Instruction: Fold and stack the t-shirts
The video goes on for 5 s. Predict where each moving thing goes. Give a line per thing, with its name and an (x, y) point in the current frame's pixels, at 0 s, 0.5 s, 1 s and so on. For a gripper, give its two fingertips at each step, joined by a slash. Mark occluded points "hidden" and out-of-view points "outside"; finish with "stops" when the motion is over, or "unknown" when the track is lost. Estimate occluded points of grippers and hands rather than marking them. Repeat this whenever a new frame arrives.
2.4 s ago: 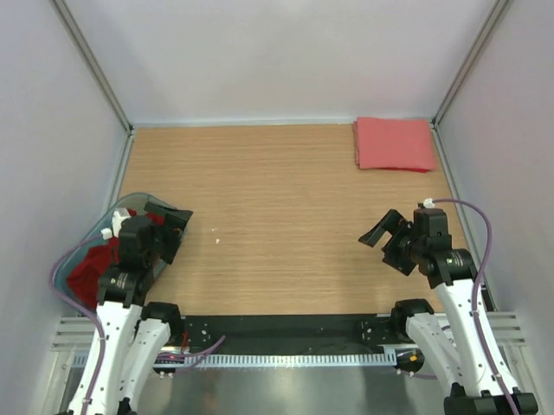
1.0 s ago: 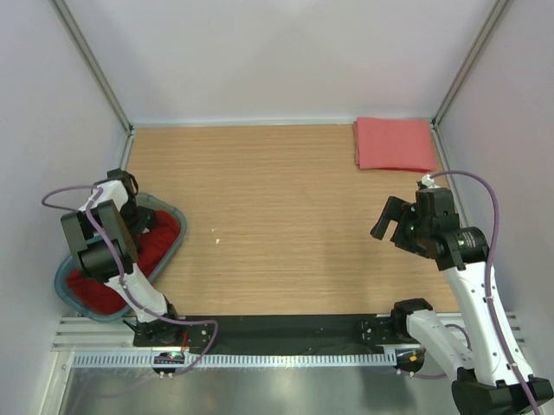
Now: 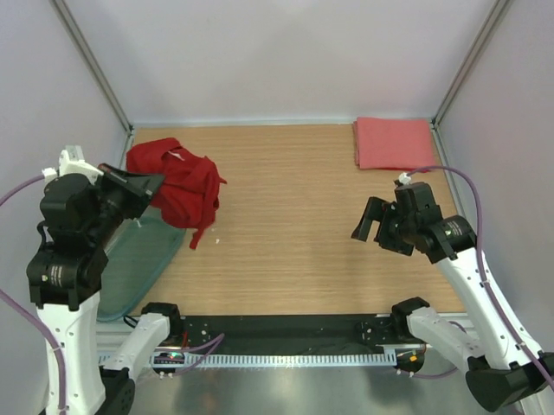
dark red t-shirt: (177, 186) (247, 228) (275, 245) (276, 243) (278, 236) (292, 218) (294, 216) (302, 212) (307, 215) (310, 219) (313, 224)
robot's left gripper: (162, 175)/(163, 175) (263, 205)/(292, 198) (232, 237)/(254, 235) (226, 233)/(249, 235) (231, 218)/(251, 221) (239, 242)/(261, 250) (240, 258)/(258, 267) (240, 256)/(240, 256) (214, 251)/(214, 251) (222, 242)/(222, 242) (226, 242)/(226, 242)
robot's right gripper: (354, 235)/(382, 244) (353, 234)/(382, 244) (334, 232)/(349, 237) (320, 204)/(335, 209) (332, 192)/(332, 192) (372, 161)/(372, 161) (374, 167)/(374, 167) (381, 156)/(381, 156) (420, 133)/(420, 133) (358, 151)/(367, 154) (377, 204)/(389, 207)

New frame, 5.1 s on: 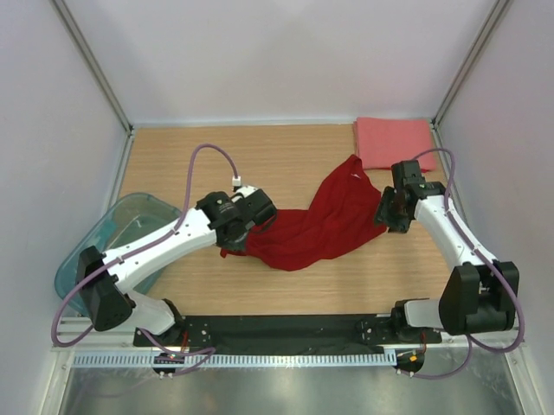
robot's right gripper: (376, 225)/(388, 230) (363, 227)/(378, 234) (367, 236)/(372, 238) (348, 220)/(349, 220) (346, 202)/(357, 207) (349, 242)/(360, 246) (352, 241)/(352, 241) (330, 231)/(333, 233) (341, 203)/(351, 208) (355, 230)/(362, 233) (343, 230)/(351, 234)

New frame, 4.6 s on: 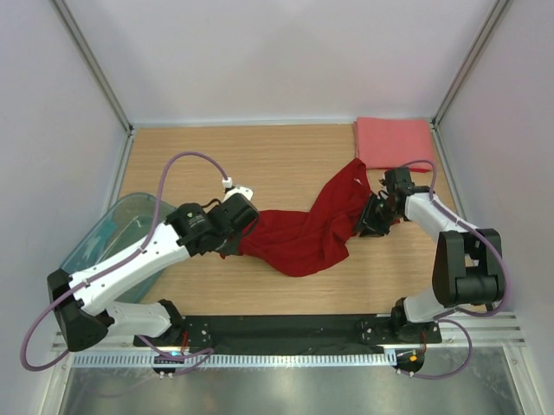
robot's left gripper: (228, 244)/(228, 244) (229, 244)/(229, 244) (229, 244)/(230, 244) (230, 244)/(230, 244) (229, 246)/(229, 246) (226, 245)/(226, 245) (248, 287)/(258, 294) (243, 302)/(257, 302) (234, 310)/(253, 307) (239, 304)/(251, 302) (241, 293)/(241, 293)
robot's right gripper: (353, 231)/(360, 235) (341, 229)/(349, 232) (337, 223)/(345, 227) (330, 223)/(338, 225) (330, 219)/(332, 220) (353, 178)/(353, 178) (393, 212)/(393, 212) (386, 225)/(386, 225) (376, 230)/(376, 230) (375, 230)/(375, 230) (379, 212)/(379, 212)

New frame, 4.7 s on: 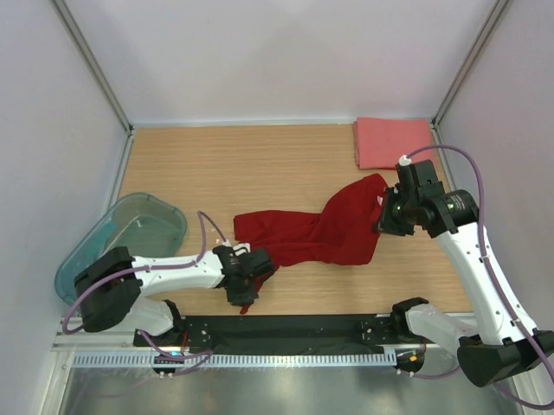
dark red t-shirt: (312, 233) (331, 215) (362, 177) (365, 164) (339, 187) (338, 202) (338, 216) (319, 202) (303, 186) (298, 200) (293, 216)
robot's left gripper: (246, 303)/(247, 303) (237, 235)/(237, 235) (186, 156)/(186, 156) (152, 127)/(152, 127) (204, 90)/(204, 90) (134, 103)/(134, 103) (148, 124)/(148, 124) (214, 159)/(214, 159) (201, 131)/(201, 131) (221, 229)/(221, 229) (229, 233)/(229, 233)
robot's right gripper: (376, 229)/(376, 229) (398, 159)/(398, 159) (476, 73)/(476, 73) outside (471, 37)/(471, 37) (532, 47)/(532, 47) (536, 72)/(536, 72) (414, 124)/(414, 124) (406, 109)/(406, 109) (349, 265)/(349, 265) (340, 265)/(352, 270)

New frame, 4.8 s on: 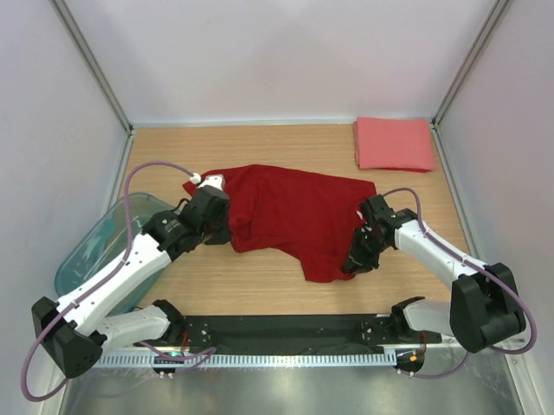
dark red t-shirt: (293, 216) (294, 217) (294, 217) (294, 217) (294, 217) (294, 217) (294, 216) (300, 208) (308, 197) (314, 207) (320, 225)
robot's left gripper: (228, 233)/(228, 233) (232, 231)/(233, 231) (235, 229)/(235, 229) (238, 227)/(238, 227) (238, 226)/(238, 226) (238, 226)/(238, 226) (236, 226)/(236, 226) (235, 224)/(235, 224) (227, 204)/(227, 204) (203, 171)/(203, 171) (101, 177)/(101, 178)
robot's right gripper: (343, 270)/(348, 273) (341, 267)/(354, 273) (353, 266)/(364, 274) (350, 277)/(359, 284) (348, 278)/(354, 283) (348, 280)/(349, 281) (353, 253)/(353, 253) (352, 250)/(352, 250) (361, 178)/(361, 178) (424, 75)/(424, 75) (552, 70)/(552, 70)

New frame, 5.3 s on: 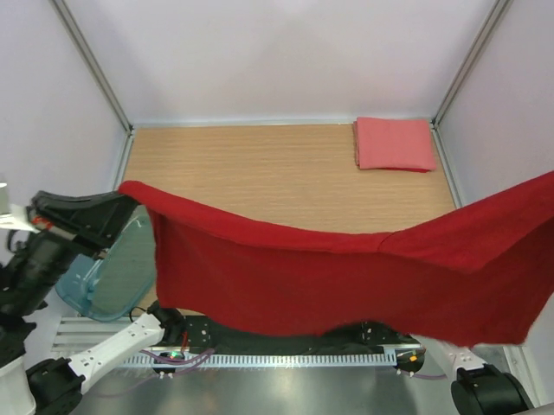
dark red t-shirt: (351, 269) (345, 249) (315, 196) (305, 209) (300, 241) (301, 248) (303, 237) (306, 224) (308, 221) (306, 226) (303, 232)
robot's left gripper: (143, 185)/(143, 185) (211, 180)/(211, 180) (211, 137)/(211, 137) (125, 141)/(125, 141) (110, 140)/(110, 140) (226, 157)/(226, 157) (230, 148)/(230, 148) (227, 135)/(227, 134) (229, 135)/(229, 135) (230, 145)/(230, 145) (229, 151)/(230, 151)
robot's right gripper: outside (409, 127)/(409, 127) (414, 89)/(414, 89) (535, 79)/(535, 79) (522, 93)/(522, 93) (401, 139)/(401, 139) (389, 146)/(389, 146) (412, 120)/(412, 120) (418, 117)/(418, 117) (414, 144)/(414, 144) (408, 189)/(408, 189)

